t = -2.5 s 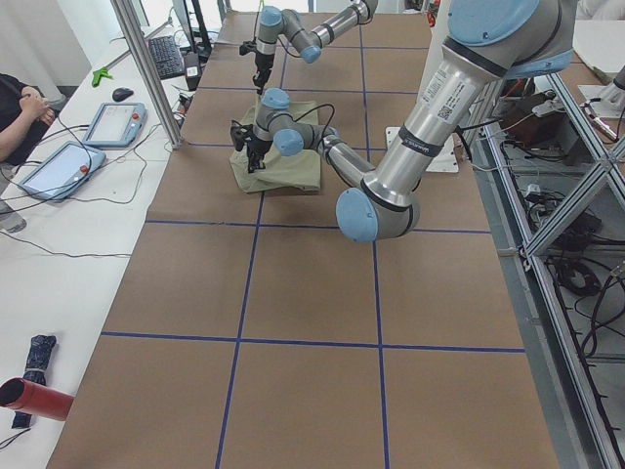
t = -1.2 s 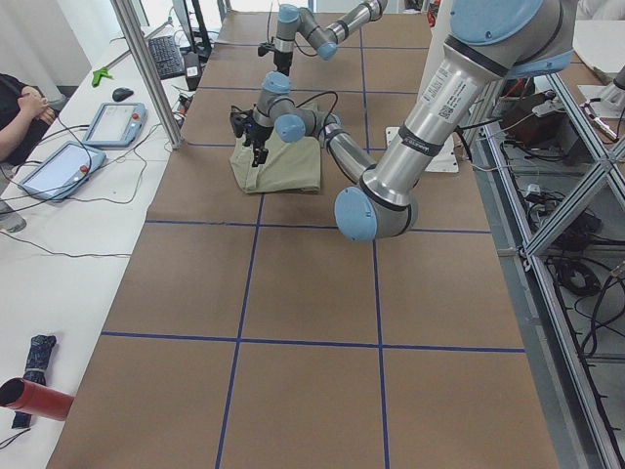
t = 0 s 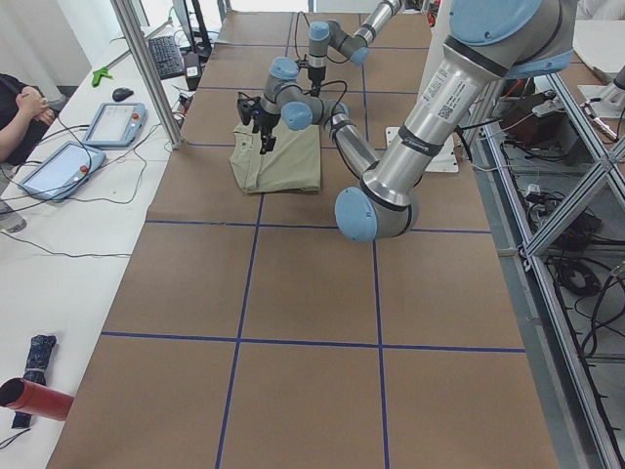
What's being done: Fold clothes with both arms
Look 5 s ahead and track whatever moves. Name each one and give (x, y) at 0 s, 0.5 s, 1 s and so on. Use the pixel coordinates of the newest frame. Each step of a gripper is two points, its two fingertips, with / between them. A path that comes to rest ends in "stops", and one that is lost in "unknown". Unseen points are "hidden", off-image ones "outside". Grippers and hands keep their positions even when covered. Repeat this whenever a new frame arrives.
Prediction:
olive green shirt: (278, 148) (278, 148) (285, 144) (302, 134) (320, 125) (332, 118) stops
robot's left gripper: (262, 154)/(255, 135) (263, 153)/(256, 133) (263, 151)/(256, 131) (269, 147)/(261, 128) (273, 145)/(266, 125) (288, 142)/(281, 123) (324, 150)/(315, 133) (344, 160)/(333, 145) (343, 162)/(333, 149) (338, 158)/(336, 156) (327, 154)/(326, 154)
robot's right gripper: (314, 109)/(317, 103) (316, 106)/(316, 106) (324, 98)/(324, 98) (350, 88)/(350, 88) (388, 81)/(388, 81) (386, 79)/(385, 74) (350, 66)/(352, 62) (337, 65)/(340, 61) (335, 64)/(338, 60) stops

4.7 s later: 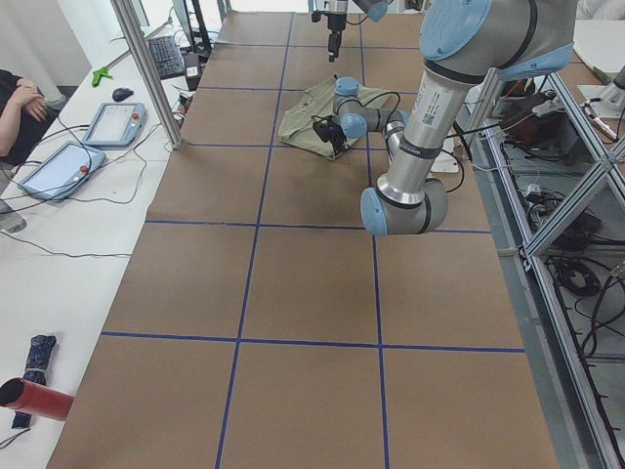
olive green shirt: (332, 118) (327, 120) (315, 127) (303, 134) (291, 141) (287, 142) (283, 142) stops
robot's left gripper: (336, 155)/(335, 155) (319, 154)/(318, 154) (288, 164)/(288, 163) (256, 169)/(256, 168) (231, 158)/(231, 157) (221, 146)/(221, 142) (214, 147)/(215, 129) (223, 153)/(226, 134) (246, 166)/(249, 145) (259, 157)/(263, 136) (260, 157)/(264, 136)
robot's right gripper: (332, 63)/(336, 59) (329, 63)/(334, 59) (325, 63)/(330, 59) (322, 64)/(327, 60) (322, 63)/(327, 60) (323, 62)/(328, 58) (322, 66)/(326, 61) (322, 83)/(324, 76) (319, 111)/(318, 99) (327, 131)/(323, 117) (329, 135)/(325, 121)

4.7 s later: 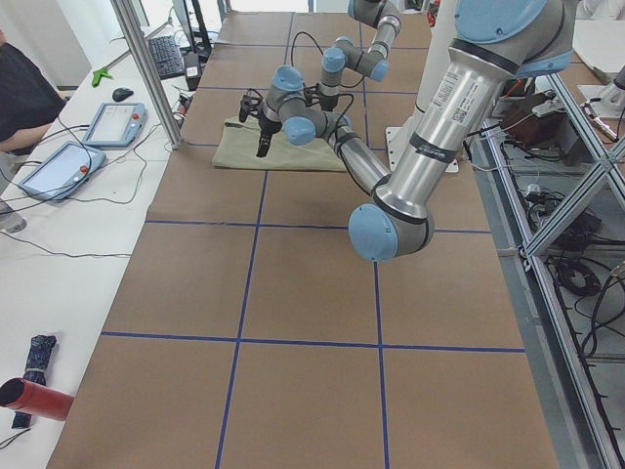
robot's right gripper: (328, 133)/(324, 119) (329, 135)/(325, 121) (328, 131)/(325, 117) (328, 124)/(325, 110) (329, 125)/(325, 111) (326, 129)/(323, 115) (323, 129)/(319, 115) (322, 129)/(318, 115) (321, 126)/(317, 112) (321, 116)/(317, 102) (316, 111)/(312, 98)

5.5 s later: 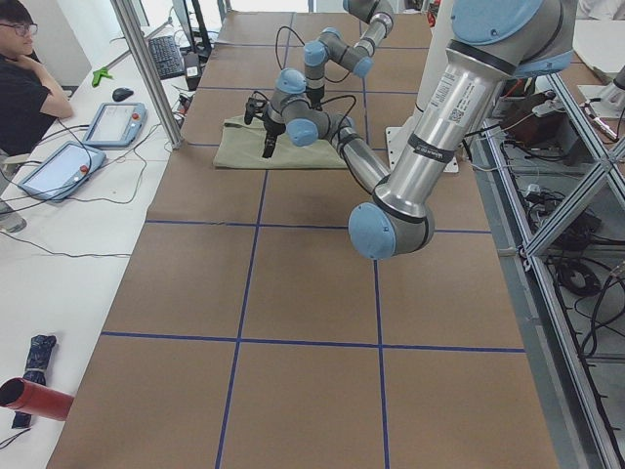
robot's left gripper: (265, 157)/(269, 137) (265, 157)/(269, 137) (266, 156)/(270, 136) (269, 156)/(273, 135) (269, 155)/(273, 135) (269, 155)/(273, 134) (270, 151)/(273, 130) stops
robot's right gripper: (319, 124)/(314, 110) (322, 128)/(317, 113) (321, 125)/(316, 110) (317, 117)/(313, 103) (314, 111)/(310, 96) (306, 105)/(302, 91) (293, 111)/(289, 97) (279, 123)/(274, 109) (275, 121)/(270, 106) (265, 109)/(261, 94) (257, 107)/(252, 93)

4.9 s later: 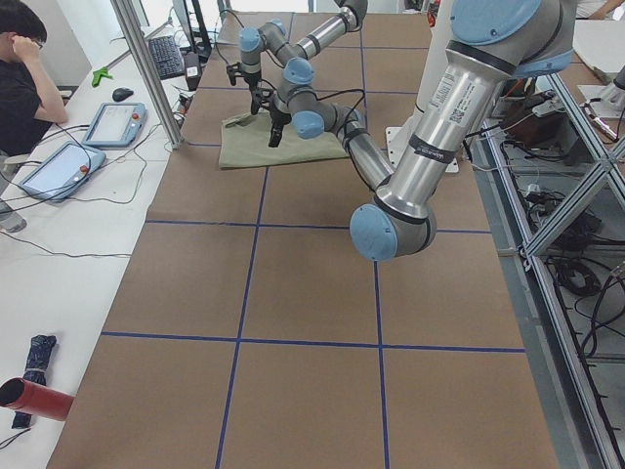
robot's left gripper: (271, 146)/(275, 125) (271, 147)/(275, 126) (271, 146)/(275, 125) (272, 145)/(275, 124) (272, 146)/(275, 124) (273, 146)/(276, 124) (292, 144)/(292, 122) (336, 144)/(330, 124) (349, 149)/(340, 131) (343, 153)/(334, 136) (342, 157)/(333, 140)
robot's right gripper: (258, 107)/(253, 92) (248, 115)/(244, 101) (250, 123)/(245, 109) (247, 124)/(242, 110) (239, 113)/(235, 98) (236, 107)/(233, 92) (238, 103)/(235, 90) (263, 90)/(261, 79) (278, 80)/(277, 71) stops

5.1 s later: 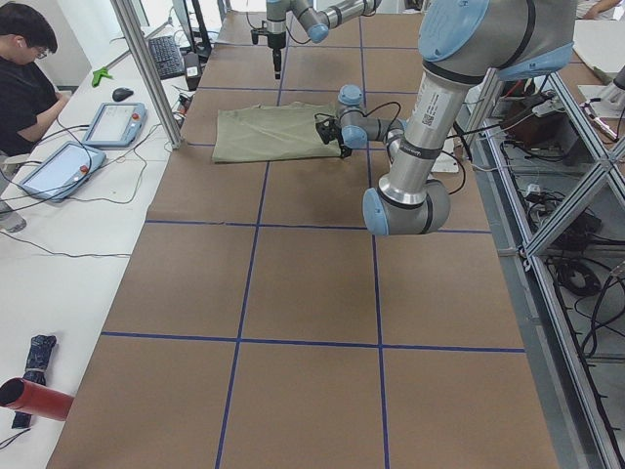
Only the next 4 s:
robot's left gripper: (342, 157)/(333, 141) (342, 158)/(333, 142) (342, 157)/(334, 143) (340, 154)/(336, 147) (339, 147)/(338, 147) (340, 150)/(340, 149) (344, 147)/(344, 146) stops
robot's right gripper: (279, 80)/(278, 71) (279, 81)/(278, 72) (279, 81)/(278, 72) (279, 82)/(279, 73) (281, 85)/(281, 76) (293, 96)/(296, 87) (317, 105)/(324, 96) (333, 114)/(343, 104) (337, 119)/(348, 109)

